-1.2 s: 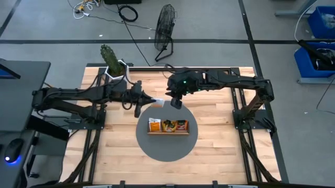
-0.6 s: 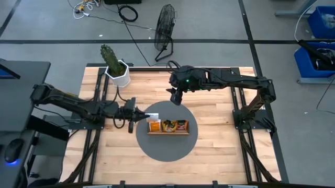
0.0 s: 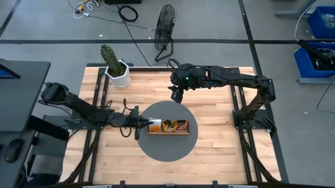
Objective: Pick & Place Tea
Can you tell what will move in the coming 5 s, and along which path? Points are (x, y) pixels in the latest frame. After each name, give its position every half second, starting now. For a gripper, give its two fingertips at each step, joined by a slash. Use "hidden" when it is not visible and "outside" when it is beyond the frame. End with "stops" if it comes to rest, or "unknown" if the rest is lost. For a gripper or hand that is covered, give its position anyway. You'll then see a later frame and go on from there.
robot's left gripper: (153, 122)/(153, 122) (154, 124)/(154, 124) (154, 123)/(154, 124) (153, 116)/(154, 121) (140, 107)/(140, 108) (136, 104)/(136, 104) (136, 104)/(136, 104) (129, 100)/(129, 100) (124, 98)/(124, 98) (129, 103)/(129, 103) (131, 104)/(131, 104)
robot's right gripper: (168, 88)/(171, 81) (169, 88)/(172, 81) (169, 88)/(172, 81) (164, 90)/(167, 84) (161, 96)/(162, 93) (177, 100)/(177, 100) (188, 112)/(188, 112) (197, 109)/(197, 109) (205, 107)/(205, 107) (208, 105)/(208, 105) (208, 107)/(208, 107)

